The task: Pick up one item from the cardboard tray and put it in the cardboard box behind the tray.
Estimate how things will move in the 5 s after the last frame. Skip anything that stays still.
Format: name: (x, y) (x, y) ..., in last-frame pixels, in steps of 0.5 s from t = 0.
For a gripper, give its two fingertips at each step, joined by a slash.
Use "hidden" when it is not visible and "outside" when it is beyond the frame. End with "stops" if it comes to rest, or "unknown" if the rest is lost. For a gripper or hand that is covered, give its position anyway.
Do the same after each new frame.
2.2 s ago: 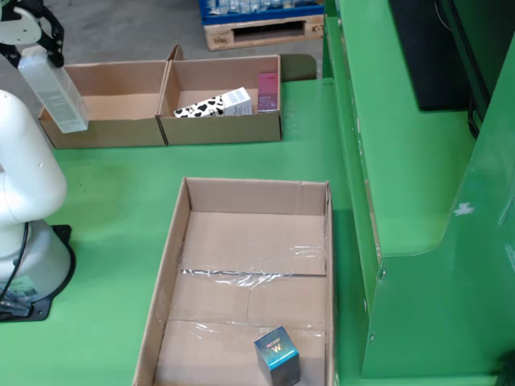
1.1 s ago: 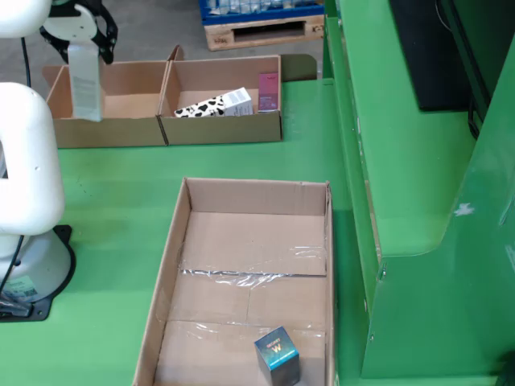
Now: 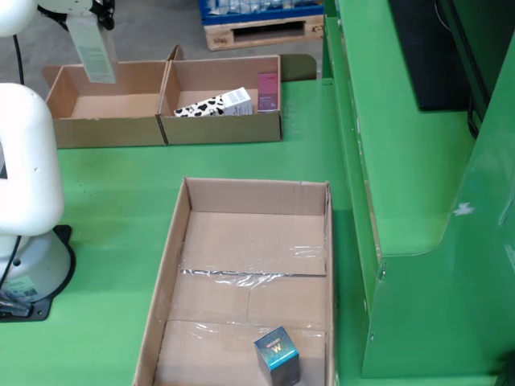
tall white carton: (93, 49) (93, 49) (97, 64) (105, 70) (113, 76) (117, 80) (117, 80) (125, 82) (135, 86) stops
robot's right gripper: (75, 29)/(102, 29) (76, 29)/(102, 29) (83, 44)/(110, 45) (103, 56)/(129, 58) (105, 58)/(132, 60) (105, 58)/(132, 60) (105, 58)/(132, 60) (92, 55)/(142, 58) (82, 50)/(149, 54) stops

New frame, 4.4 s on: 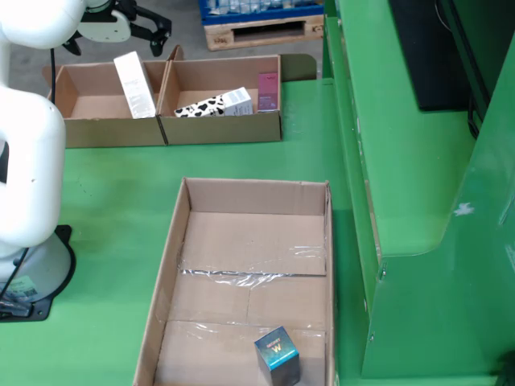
robot's right gripper: (82, 50)/(149, 54) (82, 50)/(149, 54) (82, 50)/(149, 54) (82, 50)/(149, 54) (82, 50)/(149, 55) (82, 54)/(150, 60) (78, 63)/(149, 75) (92, 83)/(158, 105) (79, 82)/(151, 105) (86, 83)/(157, 113) (103, 100)/(165, 144)

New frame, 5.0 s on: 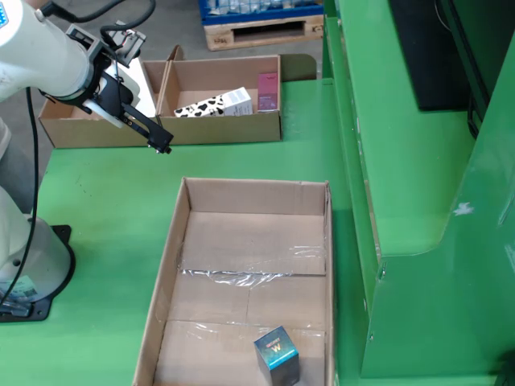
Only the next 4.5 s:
robot's right gripper: (103, 100)/(165, 144) (103, 101)/(165, 145) (103, 101)/(165, 145) (104, 101)/(166, 145) (124, 106)/(182, 155) (159, 121)/(204, 185) (185, 122)/(225, 192) (188, 118)/(228, 187) stops

